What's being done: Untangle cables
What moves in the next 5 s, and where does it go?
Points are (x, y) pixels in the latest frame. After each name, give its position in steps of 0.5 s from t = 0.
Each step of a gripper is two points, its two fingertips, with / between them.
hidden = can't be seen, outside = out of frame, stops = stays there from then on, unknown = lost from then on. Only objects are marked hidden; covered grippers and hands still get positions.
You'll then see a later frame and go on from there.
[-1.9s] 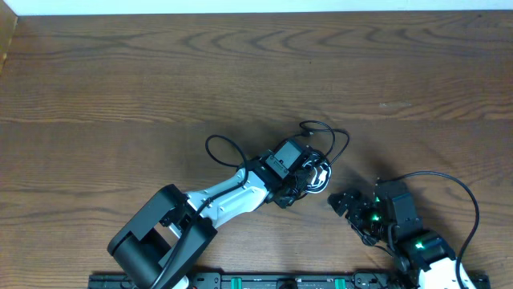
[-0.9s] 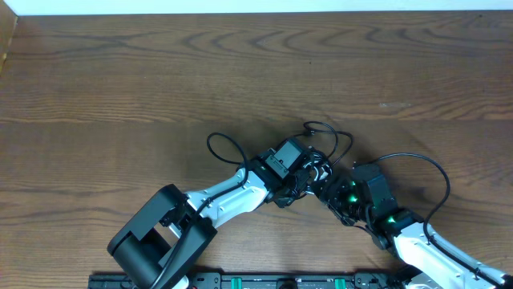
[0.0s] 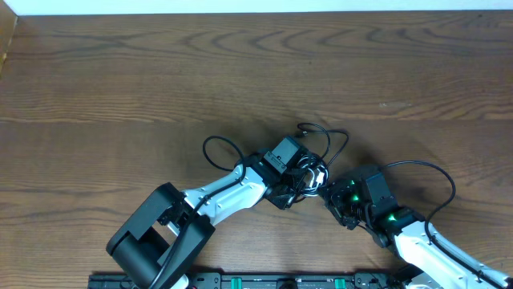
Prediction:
black cable: (316, 159) (321, 162) (324, 166) (321, 167) (318, 168) (315, 169) (315, 169) (315, 169) (316, 168) (316, 166) (312, 166)
robot's left gripper: (299, 192)/(301, 190) (306, 195)/(308, 193) (309, 190)/(310, 188) (294, 141)/(295, 139) (271, 164)/(283, 146) (279, 202)/(301, 176) (288, 209)/(303, 173) (297, 205)/(306, 183) (299, 194)/(300, 192) (300, 157)/(300, 156) (280, 129)/(280, 128)
robot's right gripper: (320, 191)/(328, 204) (324, 196)/(325, 197) stops

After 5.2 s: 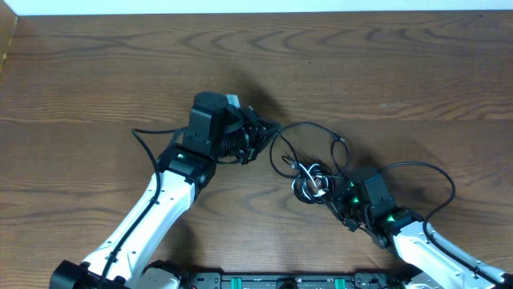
black cable: (311, 165) (311, 165) (314, 165) (318, 165) (313, 171) (309, 177) (309, 177) (313, 177) (316, 175) stops
white cable: (311, 181) (310, 181) (317, 181) (323, 182) (313, 188) (303, 194) (305, 194) (311, 192) (314, 191) stops
robot's left gripper: (278, 127)/(279, 125) (281, 129)/(281, 128) (302, 124)/(303, 124) (275, 115)/(276, 115) (264, 142)/(265, 141) (279, 174)/(285, 173) (274, 201)/(290, 196) (282, 205)/(296, 196) (290, 193)/(308, 182) (282, 190)/(302, 182) (285, 178)/(304, 169)
robot's right gripper: (326, 199)/(326, 199) (326, 199)/(326, 199) (330, 199)/(330, 199) (350, 193)/(350, 193) (322, 187)/(323, 188) (335, 203)/(339, 205) (335, 201)/(350, 207) (337, 200)/(354, 207) (339, 203)/(358, 214) (334, 200)/(365, 221) (334, 200)/(365, 221)

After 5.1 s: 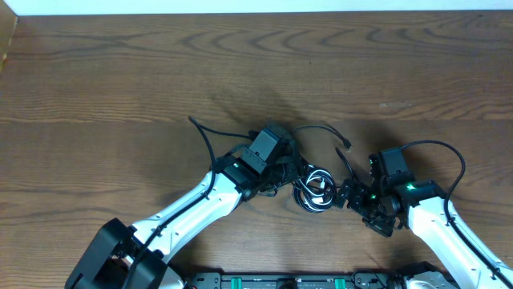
black cable: (318, 174) (318, 174) (319, 174) (319, 171) (314, 166) (310, 164) (307, 162) (296, 158) (285, 154) (308, 150) (309, 144)
white cable: (316, 189) (316, 189) (316, 188) (317, 187) (309, 180) (305, 178) (302, 176) (292, 168) (282, 160) (306, 158) (313, 149)
robot's left gripper: (287, 174)/(306, 165) (288, 195)/(321, 186) (285, 196)/(317, 181) (302, 185)/(304, 184) (298, 169)/(299, 168) (301, 164)/(302, 163) (311, 150)/(312, 149) (274, 141)/(275, 140) (282, 130)/(283, 129) (314, 129)/(314, 128) (322, 114)/(322, 113)
robot's right gripper: (334, 200)/(365, 221) (334, 200)/(365, 221) (334, 200)/(365, 221) (334, 200)/(365, 221) (328, 181)/(355, 203) (308, 196)/(330, 211) (310, 191)/(326, 204) (343, 186)/(362, 200) (327, 170)/(343, 187) (309, 155)/(319, 183) (308, 163)/(320, 185)

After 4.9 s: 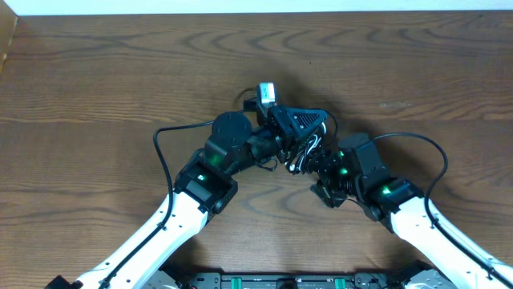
black cable: (306, 144) (321, 143) (322, 161) (323, 178) stops
white cable: (307, 150) (336, 145) (333, 160) (330, 174) stops
robot's left gripper: (325, 115)/(325, 114) (288, 106)/(288, 105) (277, 133)/(280, 130) (283, 157)/(304, 156) (274, 174)/(290, 174) (282, 178)/(297, 178) (290, 175)/(305, 174) (289, 175)/(301, 173) (303, 171)/(314, 170) (301, 173)/(310, 172) (304, 180)/(313, 179)
robot's right gripper: (301, 164)/(313, 186) (351, 163)/(354, 166) (336, 156)/(336, 156) (343, 167)/(343, 167) stops

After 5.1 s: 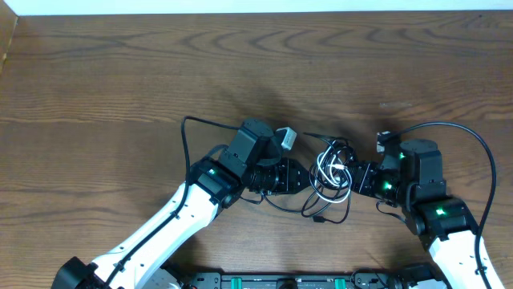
black cable: (325, 179) (325, 179) (325, 180) (326, 180) (326, 181) (327, 182) (327, 182) (326, 181) (325, 181) (323, 184) (314, 195)
white cable: (333, 173) (332, 174) (331, 175) (331, 175) (332, 175) (332, 176) (333, 176) (327, 176) (328, 172) (327, 166) (313, 164)
robot's left gripper: (305, 182)/(314, 181) (306, 181)/(315, 181) (289, 196)/(296, 195) (287, 182)/(297, 181) (298, 181)/(307, 180) (304, 187)/(314, 185) (310, 194)/(319, 194) (307, 186)/(308, 186) (278, 170)/(279, 170) (321, 165)/(322, 164) (292, 126)/(293, 125)
robot's right gripper: (344, 168)/(344, 168) (344, 170)/(344, 170) (344, 172)/(344, 172) (344, 172)/(344, 172) (345, 172)/(345, 172) (345, 172)/(345, 172) (345, 172)/(345, 172) (345, 174)/(345, 174) (345, 175)/(345, 175) (348, 176)/(348, 176) (337, 186)/(337, 186)

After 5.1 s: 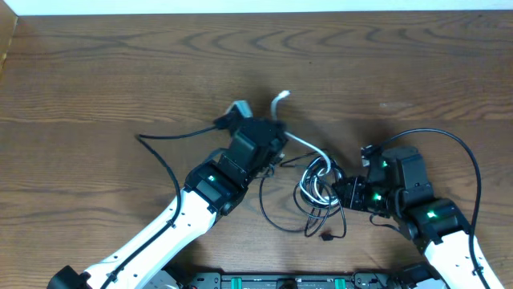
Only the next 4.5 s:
black cable: (313, 197) (306, 201) (306, 201) (308, 198) (313, 195) (318, 194) (321, 193) stops
white cable: (310, 163) (310, 184) (314, 186) (315, 183) (320, 181) (325, 179) (328, 177) (330, 176) (335, 178) (335, 181)
robot's left gripper: (278, 124)/(279, 123) (217, 150)/(235, 131) (218, 155)/(246, 140) (240, 184)/(269, 178) (271, 204)/(287, 191) (302, 202)/(311, 191) (312, 196)/(313, 195) (316, 187)/(317, 186) (297, 170)/(299, 169) (283, 164)/(284, 164)
robot's right gripper: (334, 188)/(334, 188) (330, 191)/(330, 191) (331, 190)/(331, 190) (332, 187)/(332, 187) (338, 185)/(338, 185) (340, 184)/(340, 184) (342, 184)/(342, 184) (344, 183)/(344, 183) (343, 182)/(349, 184) (348, 182)/(361, 188)

